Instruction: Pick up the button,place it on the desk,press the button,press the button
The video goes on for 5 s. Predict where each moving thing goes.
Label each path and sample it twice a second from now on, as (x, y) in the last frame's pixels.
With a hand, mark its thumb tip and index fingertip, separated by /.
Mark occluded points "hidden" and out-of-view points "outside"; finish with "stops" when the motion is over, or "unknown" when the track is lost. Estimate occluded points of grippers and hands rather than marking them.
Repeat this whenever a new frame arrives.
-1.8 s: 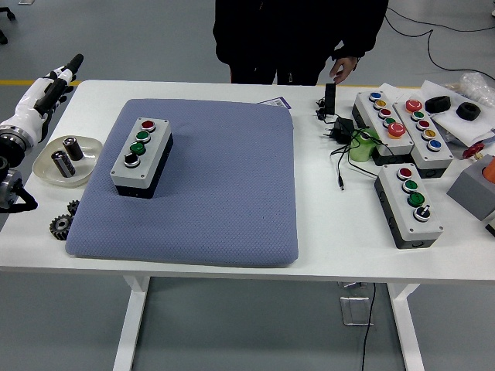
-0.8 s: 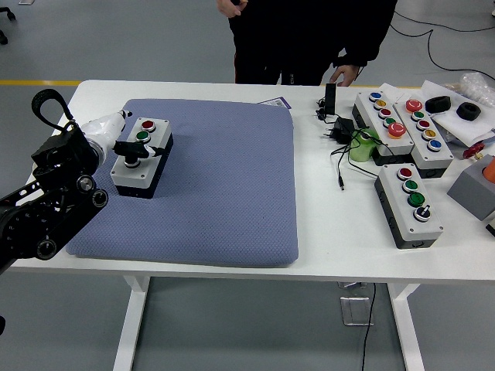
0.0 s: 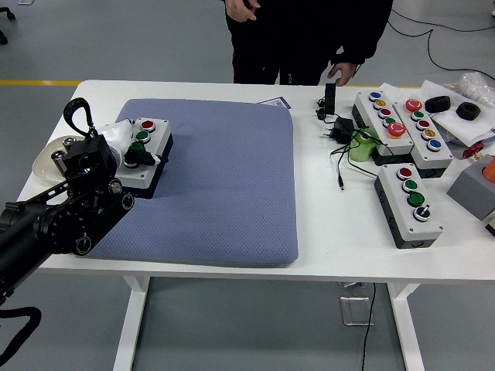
grey four-button control box: (142, 158) (139, 158) (138, 158) (139, 157) (143, 155) (180, 158) (200, 167) (196, 183) (189, 190) (185, 191) (181, 193)
white five-fingered robot hand: (167, 159)/(135, 121) (164, 171)/(130, 126) (153, 175)/(130, 125) (154, 173)/(131, 124) (157, 170)/(135, 122) (185, 177)/(185, 125) (200, 191)/(216, 135) (191, 206)/(219, 153) (183, 212)/(214, 162) (182, 214)/(209, 164) (180, 219)/(203, 166)
human hand on the left: (259, 7)/(255, 19) (259, 7)/(256, 18) (259, 6)/(255, 18) (260, 7)/(256, 19) (260, 8)/(256, 20) (263, 14)/(260, 27) (264, 20)/(261, 35) (265, 28)/(256, 41) (258, 42)/(246, 53) (265, 51)/(253, 59) (297, 43)/(285, 48)
human hand on the right: (329, 77)/(337, 86) (327, 77)/(336, 86) (326, 76)/(335, 86) (327, 76)/(335, 86) (328, 77)/(336, 86) (329, 73)/(331, 83) (328, 72)/(329, 82) (327, 74)/(327, 82) (325, 77)/(328, 80) (339, 82)/(345, 82) (375, 86)/(381, 89)

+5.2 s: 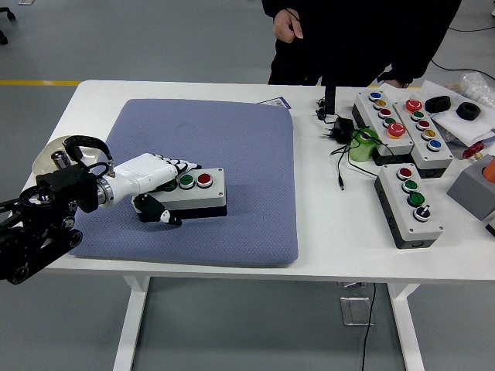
white five-fingered robot hand: (181, 223)/(201, 167) (193, 202)/(207, 142) (193, 158)/(208, 85) (190, 183)/(216, 145) (191, 199)/(215, 172) (185, 203)/(207, 177) (182, 202)/(205, 175) (173, 192)/(195, 166) (166, 199)/(187, 174) (169, 184)/(189, 157) (162, 110)/(155, 67)
human hand on the left: (302, 37)/(292, 42) (316, 35)/(302, 39) (273, 56)/(263, 60) (217, 89)/(210, 91) (252, 68)/(239, 79) (260, 82)/(241, 94) (266, 79)/(244, 93) stops
human hand on the right: (382, 85)/(389, 89) (386, 84)/(393, 89) (381, 85)/(387, 89) (337, 85)/(343, 87) (329, 83)/(336, 87) (371, 87)/(377, 88) (391, 84)/(397, 86) (395, 85)/(401, 85) (397, 84)/(402, 83) (398, 85)/(404, 84) (401, 85)/(407, 83)

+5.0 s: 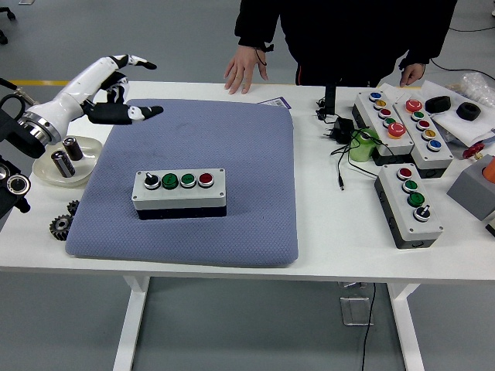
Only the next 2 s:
grey four-button control box: (179, 193) (179, 193) (179, 193) (177, 192) (166, 166)
white five-fingered robot hand: (162, 110)/(155, 67) (53, 54)/(60, 63) (48, 55)/(61, 69) (50, 56)/(63, 69) (46, 55)/(62, 69)
human hand on the left: (266, 79)/(244, 93) (267, 77)/(244, 93) (218, 59)/(212, 75) (181, 61)/(184, 71) (171, 66)/(177, 75)
human hand on the right: (401, 85)/(407, 83) (411, 5)/(413, 19) (258, 112)/(275, 139) (225, 157)/(226, 189) (196, 132)/(205, 158)

